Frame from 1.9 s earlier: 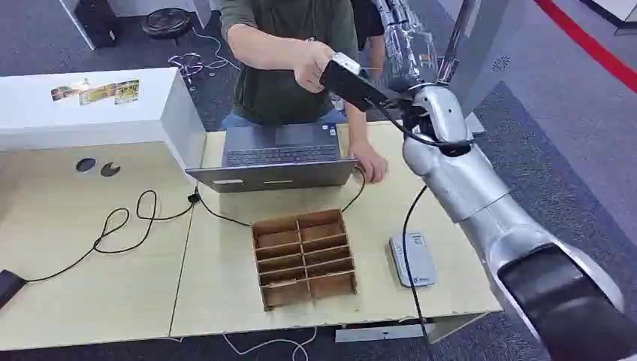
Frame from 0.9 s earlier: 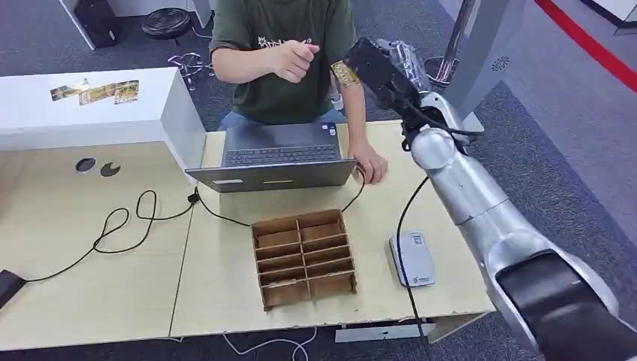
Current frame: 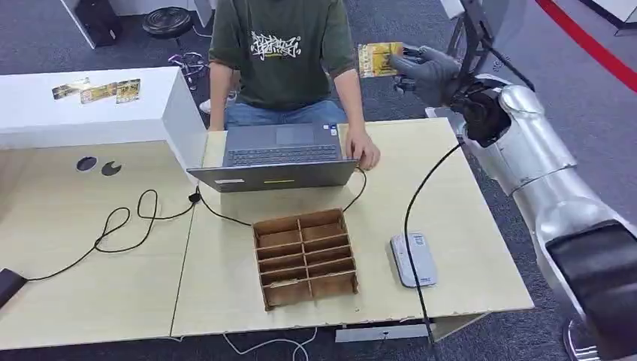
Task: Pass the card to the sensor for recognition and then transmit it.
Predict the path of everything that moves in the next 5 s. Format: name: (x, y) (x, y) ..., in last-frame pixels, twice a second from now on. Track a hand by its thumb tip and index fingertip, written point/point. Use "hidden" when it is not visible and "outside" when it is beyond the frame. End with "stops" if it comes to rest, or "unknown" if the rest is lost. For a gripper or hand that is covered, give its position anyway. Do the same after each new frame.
yellow card: (381, 59) (454, 91) (504, 152) (512, 199) (492, 230) (453, 228) (457, 230) (453, 242) (428, 250) (419, 245) (437, 241)
robot hand: (390, 60)/(402, 49) (461, 92)/(475, 82) (512, 154)/(526, 143) (519, 201)/(534, 191) (497, 233)/(512, 223) (458, 231)/(471, 221) (464, 232)/(475, 221) (460, 243)/(470, 230) (434, 251)/(444, 238) (426, 245)/(436, 234) (444, 243)/(453, 231)

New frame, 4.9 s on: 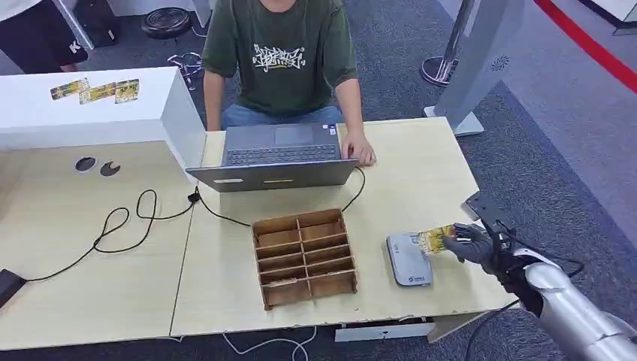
yellow card: (437, 238) (435, 252) (433, 266) (428, 270) (422, 268) (427, 227) (434, 177) (439, 140) (442, 123) (414, 89) (386, 55)
robot hand: (444, 240)/(454, 228) (442, 253)/(451, 240) (441, 265)/(447, 252) (436, 269)/(442, 255) (428, 267)/(435, 253) (436, 230)/(442, 214) (446, 185)/(453, 167) (451, 149)/(460, 133) (446, 128)/(462, 120) (419, 95)/(434, 83) (393, 63)/(405, 46)
human hand on the left: outside outside outside outside outside outside outside (307, 84)/(306, 98) (344, 94)/(345, 106) (353, 74)/(354, 88) (362, 54)/(362, 71)
human hand on the right: (344, 157)/(354, 161) (344, 157)/(354, 161) (344, 157)/(354, 161) (344, 157)/(354, 161) (343, 157)/(353, 161) (342, 157)/(353, 161) (342, 157)/(353, 161) (343, 157)/(355, 165) (344, 157)/(360, 175) stops

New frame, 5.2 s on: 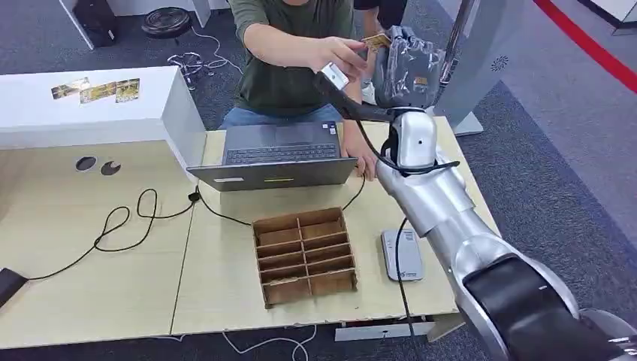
yellow card: (375, 42) (368, 44) (364, 49) (278, 60) (192, 70) (159, 77) stops
robot hand: (382, 50)/(394, 31) (374, 52)/(387, 31) (367, 64)/(384, 35) (381, 86)/(409, 45) (394, 108)/(434, 55) (414, 149)/(462, 95) (424, 205)/(472, 155) (410, 248)/(451, 199) (391, 274)/(421, 223) (376, 294)/(393, 240) (376, 297)/(387, 242)
human hand on the left: (365, 46)/(365, 64) (361, 42)/(365, 55) (358, 44)/(361, 58) (272, 52)/(272, 61) (187, 60)/(183, 64) (182, 93)/(176, 95) outside outside outside outside outside
human hand on the right: (344, 157)/(360, 175) (344, 157)/(360, 175) (344, 157)/(359, 175) (344, 157)/(359, 175) (344, 157)/(359, 175) (346, 155)/(360, 173) (345, 155)/(356, 164) stops

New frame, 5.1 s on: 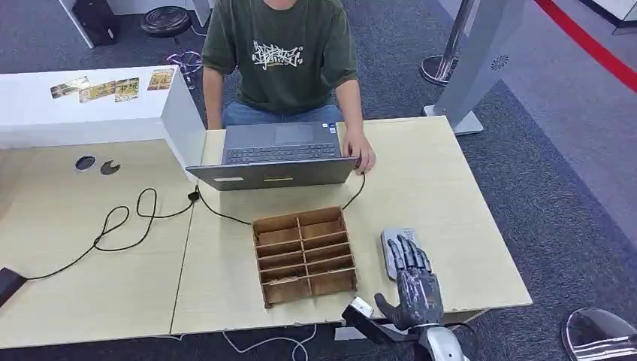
robot hand: (378, 295)/(389, 240) (380, 296)/(392, 237) (371, 299)/(383, 239) (355, 298)/(368, 238) (349, 297)/(359, 239) (349, 298)/(356, 242) (347, 297)/(348, 242) (341, 291)/(336, 236) (351, 300)/(343, 243) (357, 309)/(351, 252) (346, 305)/(345, 246)

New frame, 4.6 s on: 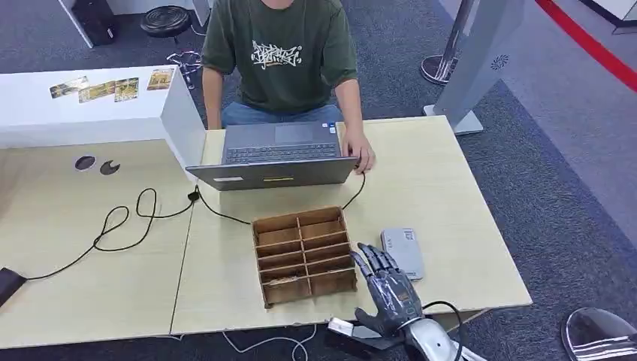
robot hand: (357, 311)/(352, 253) (343, 304)/(343, 244) (331, 298)/(335, 237) (330, 296)/(334, 237) (338, 297)/(338, 240) (341, 295)/(337, 239) (340, 293)/(335, 237) (342, 293)/(336, 237) stops

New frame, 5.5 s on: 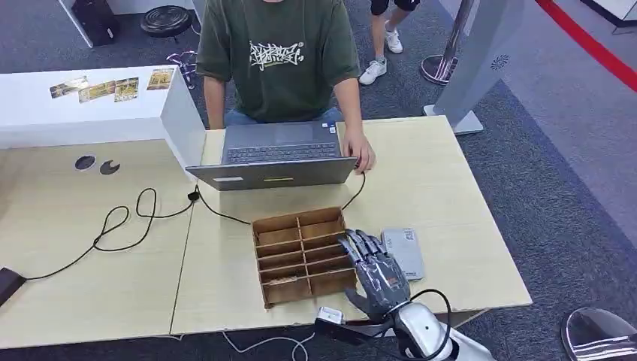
yellow card: (335, 272) (339, 273) (342, 273) (348, 265) (360, 260) (377, 258) (393, 255) (417, 268) (452, 275) (494, 276) (503, 269)
wooden card organizer: (304, 258) (305, 260) (306, 261) (315, 256) stops
robot hand: (348, 290)/(341, 239) (347, 284)/(343, 251) (347, 278)/(344, 263) (352, 270)/(354, 258) (364, 266)/(369, 254) (381, 265)/(387, 254) (397, 264)/(405, 253) (422, 276)/(431, 266) (456, 285)/(467, 275) (498, 288)/(512, 281) (504, 282)/(520, 275)
human hand on the left: outside outside outside outside outside outside (283, 88)/(284, 99) (275, 94)/(273, 104) (265, 119)/(260, 127) stops

